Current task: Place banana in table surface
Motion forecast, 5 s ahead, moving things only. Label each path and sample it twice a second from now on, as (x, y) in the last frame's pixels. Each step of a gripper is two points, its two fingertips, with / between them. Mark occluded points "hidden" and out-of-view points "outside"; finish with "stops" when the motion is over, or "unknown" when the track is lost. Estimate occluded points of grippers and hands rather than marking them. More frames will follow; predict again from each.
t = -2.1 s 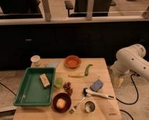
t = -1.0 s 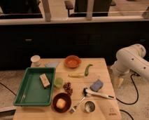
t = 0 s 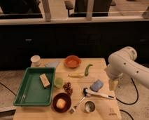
robot's right gripper: (111, 89)/(105, 72) (105, 89)/(99, 72) (99, 88)/(94, 71) (96, 86)/(92, 70) (92, 85)/(89, 69) (90, 84)/(87, 69) (87, 83)/(85, 68) (85, 82)/(83, 67) (84, 82)/(82, 68) stops

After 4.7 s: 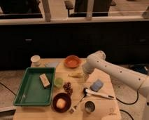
robot's right gripper: (83, 82)/(82, 68) (83, 82)/(82, 68) (83, 82)/(82, 68) (83, 82)/(83, 69) (83, 82)/(83, 69) (83, 82)/(84, 69) (84, 82)/(84, 69) (84, 82)/(84, 69) (84, 82)/(84, 69) (83, 82)/(81, 69) (82, 82)/(79, 70)

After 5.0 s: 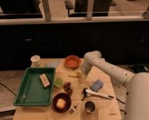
yellow banana: (77, 75) (77, 75) (77, 77) (77, 76) (78, 73) (79, 70) (79, 69) (80, 69) (82, 70) (83, 71) (85, 72)
robot's right gripper: (82, 82)/(79, 70) (81, 82)/(78, 73) (80, 78)/(80, 76) (81, 77)/(80, 76) (82, 73)/(82, 72) (83, 70)/(83, 69) (83, 68)/(83, 68) (83, 68)/(83, 67) (85, 72)/(84, 71) (87, 74)/(86, 74) (88, 75)/(88, 74)

